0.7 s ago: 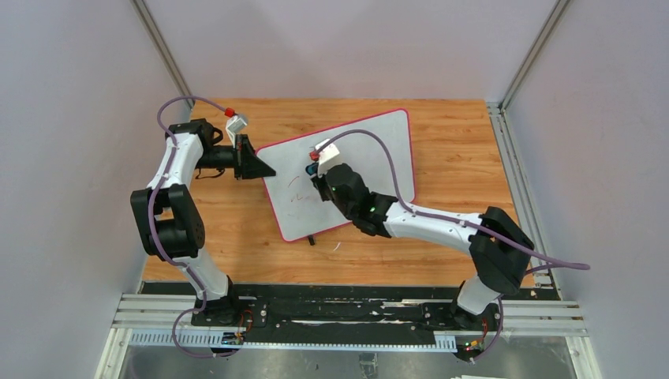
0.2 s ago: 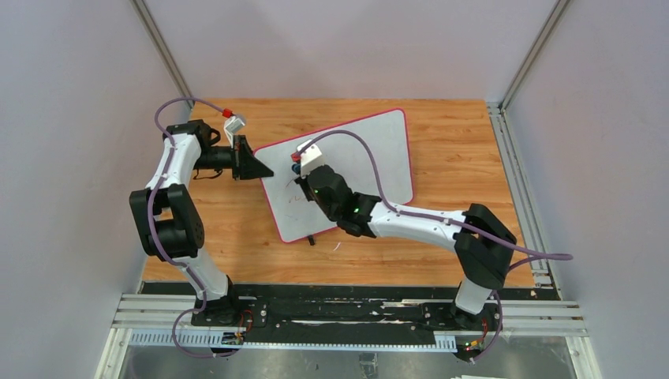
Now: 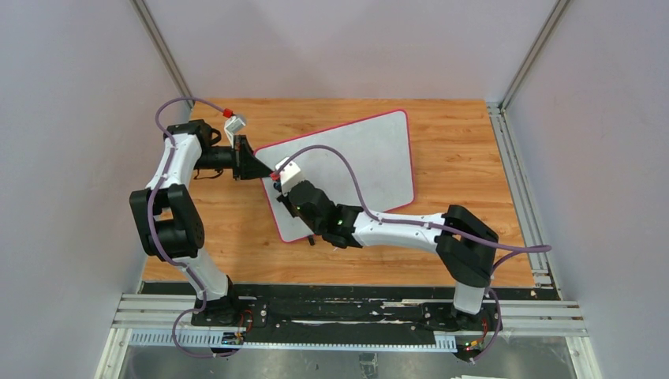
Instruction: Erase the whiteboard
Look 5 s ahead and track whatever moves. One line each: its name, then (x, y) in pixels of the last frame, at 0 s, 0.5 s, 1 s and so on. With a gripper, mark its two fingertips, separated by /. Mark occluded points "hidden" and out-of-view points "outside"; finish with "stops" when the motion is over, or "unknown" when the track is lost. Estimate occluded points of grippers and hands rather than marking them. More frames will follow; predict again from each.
blue eraser: (281, 189) (308, 177) (315, 182) (303, 199) (315, 190) (307, 191) (296, 202) (320, 184) (361, 175) hidden hidden
robot's right gripper: (285, 189)/(285, 188) (305, 182)/(305, 182) (325, 170)/(325, 170) (298, 210)/(298, 210) (331, 180)/(331, 179) (301, 193)/(301, 193) (294, 207)/(294, 206) (326, 179)/(326, 179) (363, 172)/(363, 172) (425, 182)/(425, 182) (441, 215)/(441, 215)

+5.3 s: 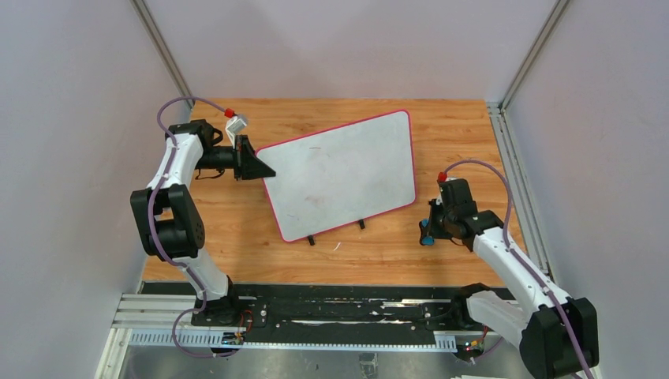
blue eraser: (426, 232) (422, 245) stops
robot's left gripper: (276, 173)/(276, 173) (276, 172)/(277, 173) (275, 173)/(276, 177) (274, 172)/(276, 182) (272, 170)/(275, 184) (245, 166)/(252, 178) (223, 174)/(234, 185) (188, 181)/(214, 185) (191, 190)/(220, 187) (210, 183)/(237, 180) (236, 192)/(260, 193)
robot's right gripper: (428, 231)/(428, 231) (423, 246)/(424, 246) (421, 245)/(423, 245) (417, 244)/(425, 245) (417, 242)/(426, 243) (419, 240)/(429, 241) (434, 218)/(445, 219) (446, 210)/(458, 212) (454, 211)/(466, 214) stops

